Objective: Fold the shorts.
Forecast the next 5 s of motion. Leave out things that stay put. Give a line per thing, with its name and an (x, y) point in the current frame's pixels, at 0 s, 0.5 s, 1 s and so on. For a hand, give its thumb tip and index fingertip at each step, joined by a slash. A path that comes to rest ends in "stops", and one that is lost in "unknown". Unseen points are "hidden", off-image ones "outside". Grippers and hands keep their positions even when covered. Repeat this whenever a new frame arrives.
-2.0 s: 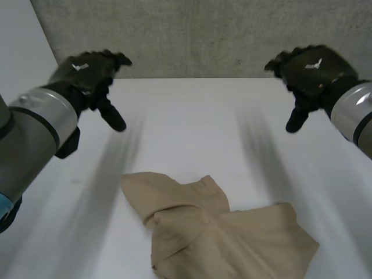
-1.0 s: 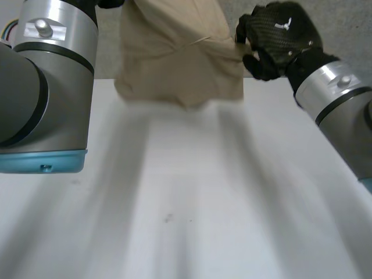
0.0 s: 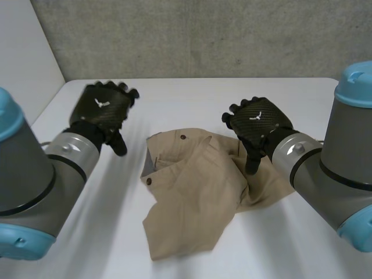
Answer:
khaki shorts: (203, 189) (202, 186) (204, 177) (206, 169) (207, 162) (201, 163) (203, 162) (204, 161) (207, 159) (204, 164) (203, 166)
left robot hand: (122, 153)/(137, 95) (146, 183)/(158, 148) (180, 182)/(199, 144) (213, 180)/(240, 139) (220, 165)/(250, 121) (135, 111)/(148, 67) (112, 124)/(120, 86) (111, 125)/(119, 87) (111, 127)/(119, 88) (114, 132)/(123, 92) (115, 136)/(124, 96)
right robot hand: (251, 171)/(224, 119) (236, 196)/(208, 144) (259, 177)/(236, 123) (283, 157)/(264, 102) (291, 149)/(274, 93) (232, 189)/(213, 133) (174, 218)/(161, 169) (180, 206)/(172, 166) (218, 180)/(205, 146) (214, 185)/(205, 144) (184, 224)/(172, 178)

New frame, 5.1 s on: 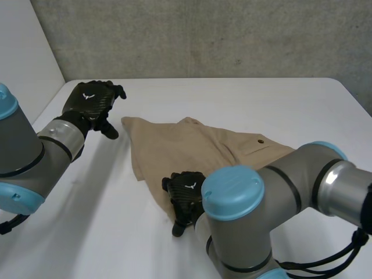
khaki shorts: (203, 166) (203, 166) (204, 164) (210, 163) (214, 163) (213, 164) (212, 164) (210, 168) (207, 173) (198, 137) (199, 156)
left robot hand: (115, 137)/(124, 97) (115, 137)/(124, 98) (115, 138)/(124, 100) (114, 143)/(124, 102) (116, 145)/(125, 109) (120, 146)/(128, 120) (125, 146)/(130, 130) (130, 125)/(135, 110) (135, 99)/(140, 82) (150, 58)/(153, 0) (146, 140)/(155, 88)
right robot hand: (177, 233)/(164, 186) (175, 228)/(168, 185) (181, 217)/(174, 181) (225, 193)/(209, 161) (256, 180)/(237, 148) (265, 177)/(247, 146) (275, 174)/(257, 143) (279, 150)/(262, 120) (282, 120)/(266, 92) (267, 86)/(258, 31) (279, 150)/(260, 101)

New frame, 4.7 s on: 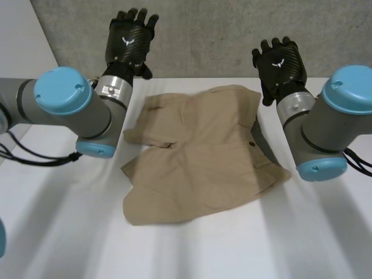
khaki shorts: (199, 156) (199, 156) (199, 155) (199, 155) (199, 152) (198, 145) (198, 147) (198, 149) (198, 154) (202, 176) (206, 198)
left robot hand: (149, 76)/(156, 17) (145, 183)/(155, 135) (145, 208)/(153, 167) (146, 233)/(152, 199) (145, 207)/(149, 189) (128, 180)/(134, 160) (129, 190)/(135, 166) (129, 200)/(136, 172) (128, 207)/(137, 177) (124, 202)/(134, 175) (119, 198)/(131, 173)
right robot hand: (267, 103)/(255, 51) (288, 181)/(263, 135) (284, 178)/(265, 146) (280, 176)/(267, 157) (280, 174)/(268, 156) (281, 182)/(265, 154) (280, 177)/(267, 155) (279, 173)/(269, 157) (282, 173)/(274, 161) (303, 190)/(288, 176) (323, 208)/(302, 191)

